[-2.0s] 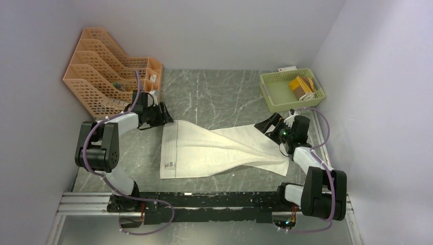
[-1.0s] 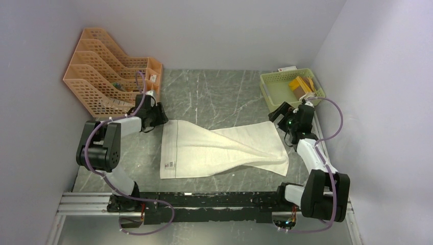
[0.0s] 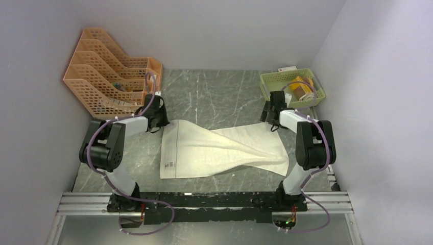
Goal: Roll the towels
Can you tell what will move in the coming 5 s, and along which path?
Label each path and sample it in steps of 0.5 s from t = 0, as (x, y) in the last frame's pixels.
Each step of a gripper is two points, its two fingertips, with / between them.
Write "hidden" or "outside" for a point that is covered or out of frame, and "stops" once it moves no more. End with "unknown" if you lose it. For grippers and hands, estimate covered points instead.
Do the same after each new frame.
white towel: (218, 150) (218, 150) (215, 144) (211, 138) (209, 126) (209, 115) (209, 125) (210, 134) (210, 136) (210, 132) (210, 138)
robot's left gripper: (168, 122)/(168, 122) (166, 119)/(166, 119) (165, 122)/(165, 122) (154, 105)/(154, 105) (145, 90)/(145, 90) (124, 113)/(124, 113) (135, 110)/(135, 110) (151, 114)/(151, 114) (148, 97)/(148, 97) (147, 103)/(147, 103) (143, 118)/(143, 118)
robot's right gripper: (266, 120)/(282, 125) (267, 121)/(276, 123) (269, 119)/(271, 120) (273, 115)/(274, 115) (276, 99)/(276, 99) (290, 104)/(291, 104) (282, 103)/(283, 103) (267, 108)/(267, 108) (274, 96)/(275, 96) (275, 100)/(275, 100) (273, 120)/(273, 121)

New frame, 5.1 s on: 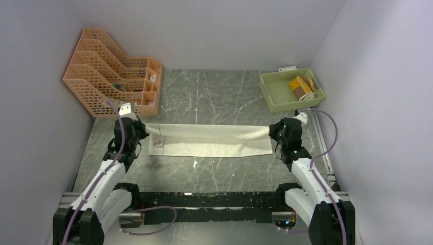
robot's left gripper: (143, 124)/(143, 124) (145, 140)/(147, 139) (138, 125)/(153, 116) (185, 130)/(200, 131) (185, 143)/(201, 146) (182, 150)/(199, 152) (166, 143)/(184, 140) (162, 142)/(175, 135) (159, 136)/(168, 127) (148, 137)/(159, 127) (146, 123)/(161, 115)
robot's right gripper: (272, 126)/(273, 127) (270, 135)/(274, 138) (273, 119)/(285, 132) (224, 120)/(241, 120) (217, 146)/(233, 141) (219, 155)/(236, 151) (233, 127)/(249, 131) (244, 128)/(249, 137) (258, 125)/(261, 136) (273, 111)/(278, 120) (276, 118)/(286, 128)

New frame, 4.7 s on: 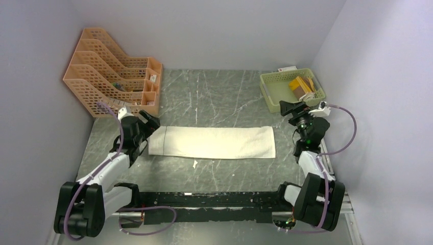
white towel: (212, 142) (212, 142) (212, 142) (212, 142) (212, 142) (212, 142) (209, 141) (188, 134) (178, 130) (186, 133) (204, 136)
robot's left gripper: (145, 129)/(158, 119) (143, 135)/(157, 126) (155, 129)/(165, 121) (151, 136)/(161, 131) (147, 137)/(157, 131) (161, 138)/(169, 134) (161, 138)/(162, 138) (137, 120)/(137, 120) (124, 109)/(124, 109) (152, 114)/(152, 114) (201, 117)/(201, 117)
robot's right gripper: (282, 101)/(292, 109) (272, 118)/(281, 128) (263, 121)/(272, 127) (247, 132)/(256, 134) (242, 135)/(251, 133) (242, 135)/(251, 134) (242, 136)/(250, 135) (241, 133)/(254, 135) (233, 136)/(247, 139) (234, 134)/(249, 136) (249, 125)/(265, 131)

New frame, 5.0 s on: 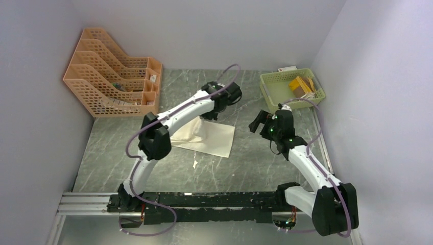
white towel: (205, 137) (204, 137) (198, 134) (196, 132) (201, 134) (203, 137) stops
robot's left gripper: (202, 117)/(202, 117) (211, 125)/(211, 125) (157, 100)/(157, 100) (171, 101)/(171, 101) (201, 107)/(201, 107) (202, 127)/(202, 127) (216, 131)/(216, 131) (204, 112)/(204, 112) (218, 127)/(218, 127) (221, 132)/(235, 134) (188, 102)/(203, 100)
robot's right gripper: (250, 125)/(266, 132) (262, 132)/(277, 142) (260, 133)/(275, 142) (259, 134)/(274, 143) (259, 136)/(274, 144) (258, 137)/(273, 146) (258, 137)/(273, 146) (257, 137)/(272, 146) (257, 137)/(272, 146) (256, 139)/(271, 148) (252, 131)/(267, 137)

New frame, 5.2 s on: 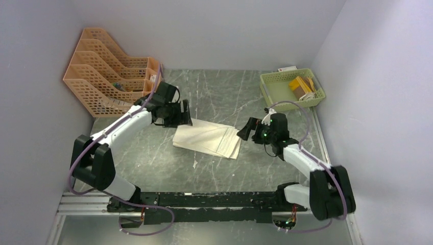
white towel: (206, 139) (206, 138) (206, 137) (206, 137) (206, 137) (206, 136) (205, 134) (201, 132) (196, 130) (203, 130) (210, 131)
robot's left gripper: (177, 126)/(192, 124) (171, 126)/(185, 125) (164, 123)/(178, 123) (162, 122)/(175, 123) (161, 122)/(174, 123) (161, 123)/(174, 123) (161, 123)/(174, 123) (153, 120)/(166, 120) (151, 119)/(164, 118) (156, 121)/(168, 120) (170, 124)/(182, 125)
robot's right gripper: (238, 133)/(252, 136) (232, 134)/(244, 135) (234, 130)/(242, 130) (231, 139)/(236, 139) (232, 144)/(236, 145) (229, 142)/(231, 145) (226, 129)/(227, 129) (205, 119)/(206, 119) (201, 110)/(202, 110) (223, 113)/(223, 113) (229, 122)/(230, 122)

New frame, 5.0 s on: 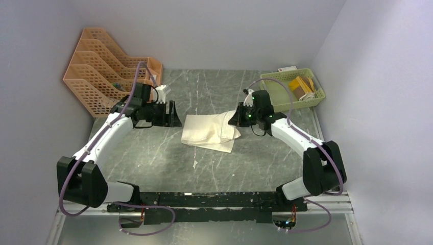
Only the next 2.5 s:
robot's left gripper: (170, 124)/(182, 125) (173, 139)/(186, 137) (178, 131)/(187, 128) (194, 136)/(197, 135) (183, 127)/(183, 127) (182, 116)/(182, 116)
robot's right gripper: (229, 122)/(230, 122) (228, 124)/(229, 124) (230, 126)/(231, 126) (229, 125)/(230, 125) (230, 124)/(241, 126) (233, 124)/(246, 128)

